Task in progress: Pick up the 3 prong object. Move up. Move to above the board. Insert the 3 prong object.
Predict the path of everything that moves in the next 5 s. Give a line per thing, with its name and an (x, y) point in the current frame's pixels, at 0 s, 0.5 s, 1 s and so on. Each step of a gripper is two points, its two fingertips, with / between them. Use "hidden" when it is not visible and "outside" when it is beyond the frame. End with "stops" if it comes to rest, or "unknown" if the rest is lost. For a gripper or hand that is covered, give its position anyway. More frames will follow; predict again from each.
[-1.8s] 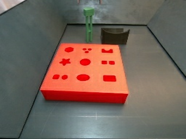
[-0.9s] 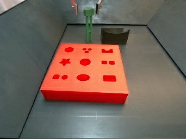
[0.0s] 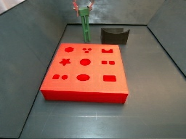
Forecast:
green three-prong peg: (85, 23) (86, 23) (85, 23) (85, 18) (83, 10) (81, 4) (84, 3) (89, 4) (96, 5) (96, 6) (96, 6)
gripper: (87, 16)/(80, 17) (87, 17)/(80, 17) (87, 16)/(79, 17) (87, 12)/(79, 12) outside outside outside outside outside outside outside

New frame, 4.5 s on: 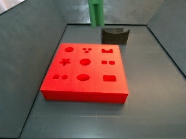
green three-prong peg: (96, 6) (96, 6) (95, 8) (94, 12) (93, 13) (95, 14) (95, 16) (95, 18) (95, 20) (89, 17) (86, 18)
gripper: outside outside outside outside outside outside (101, 3)/(88, 2) (99, 7)/(87, 7) (98, 11)/(87, 12) (91, 5)/(81, 6) (84, 9)/(75, 11)

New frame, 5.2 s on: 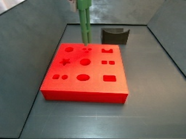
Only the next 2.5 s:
green three-prong peg: (85, 19) (88, 21) (87, 23) (87, 26) (86, 27) (86, 28)
gripper: (85, 9)/(76, 11) (89, 13)/(81, 15) (88, 15)/(80, 17) (88, 16)/(80, 19) (87, 18)/(79, 20) (87, 19)/(79, 21)

